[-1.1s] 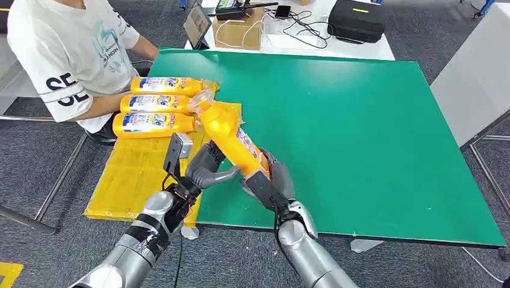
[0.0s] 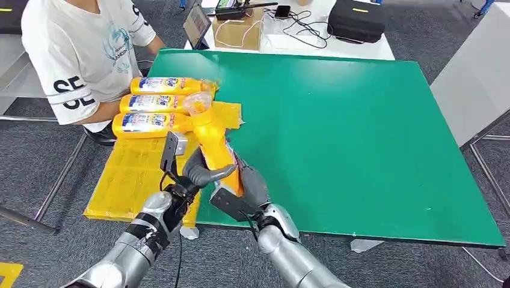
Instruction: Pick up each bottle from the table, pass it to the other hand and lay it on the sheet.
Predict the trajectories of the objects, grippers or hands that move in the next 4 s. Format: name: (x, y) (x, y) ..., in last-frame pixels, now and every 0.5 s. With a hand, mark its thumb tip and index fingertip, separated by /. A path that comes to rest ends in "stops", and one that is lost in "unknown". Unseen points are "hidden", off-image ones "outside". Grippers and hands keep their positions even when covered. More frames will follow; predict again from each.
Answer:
orange detergent bottle: (215, 147) (191, 136) (169, 130) (154, 148) (139, 162) stops
left robot hand: (236, 166)/(210, 143) (209, 155)/(181, 129) (184, 148)/(157, 120) (167, 158)/(150, 136) (159, 172)/(146, 147) (158, 174)/(146, 142) (155, 178)/(141, 140) (153, 175)/(134, 133) (158, 167)/(133, 126)
right robot hand: (216, 184)/(231, 150) (228, 182)/(253, 142) (241, 179)/(275, 133) (254, 170)/(290, 126) (254, 172)/(288, 129) (252, 178)/(284, 135) (253, 180)/(284, 137) (254, 183)/(286, 141) (254, 184)/(287, 142)

